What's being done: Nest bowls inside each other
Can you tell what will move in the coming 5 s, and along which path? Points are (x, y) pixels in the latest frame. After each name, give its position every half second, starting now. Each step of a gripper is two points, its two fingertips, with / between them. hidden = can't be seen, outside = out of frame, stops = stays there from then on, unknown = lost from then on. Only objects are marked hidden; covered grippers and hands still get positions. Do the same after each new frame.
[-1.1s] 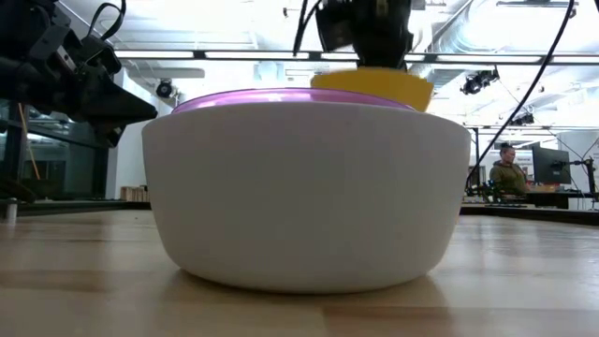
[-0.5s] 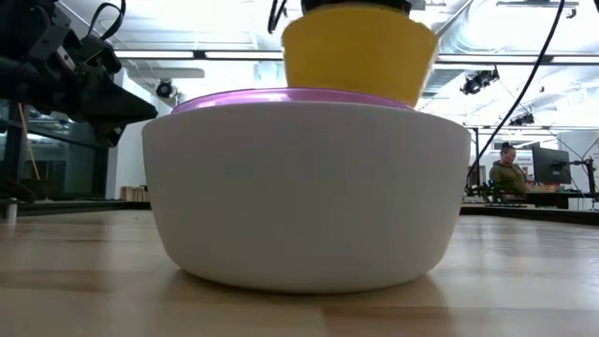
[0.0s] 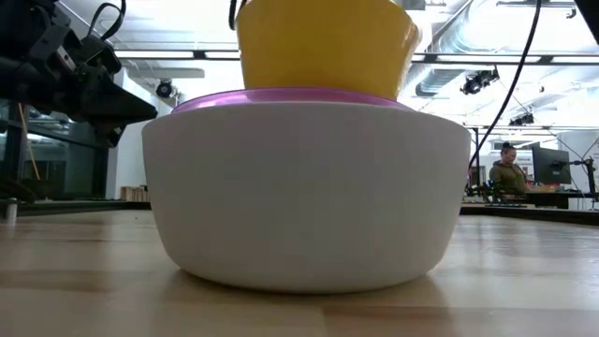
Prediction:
yellow bowl: (325, 54) (326, 49) (300, 69) (285, 97) (279, 131) (274, 152) stops
white bowl: (306, 195) (306, 195) (305, 195) (303, 195) (298, 195) (295, 195) stops
translucent pink bowl: (294, 168) (294, 168) (289, 170) (284, 171) (277, 171) (272, 172) stops
robot's right gripper: (333, 90)/(333, 90) (331, 99)/(331, 99) (312, 127)/(312, 127) (306, 133)/(307, 135) (298, 135)/(299, 140) (272, 129)/(273, 134) (265, 107)/(266, 111) (258, 91)/(259, 93) (365, 98)/(366, 100) (416, 104)/(416, 106) (439, 107)/(438, 109)

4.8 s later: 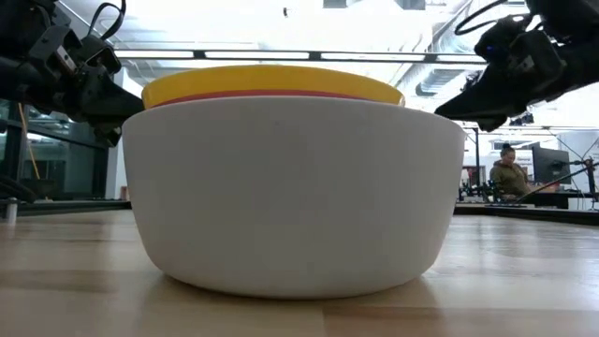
robot's right gripper: (433, 112)/(432, 114) (447, 108)/(446, 109) (457, 102)/(455, 104) (468, 115)/(466, 117) (485, 114)/(482, 117) stops

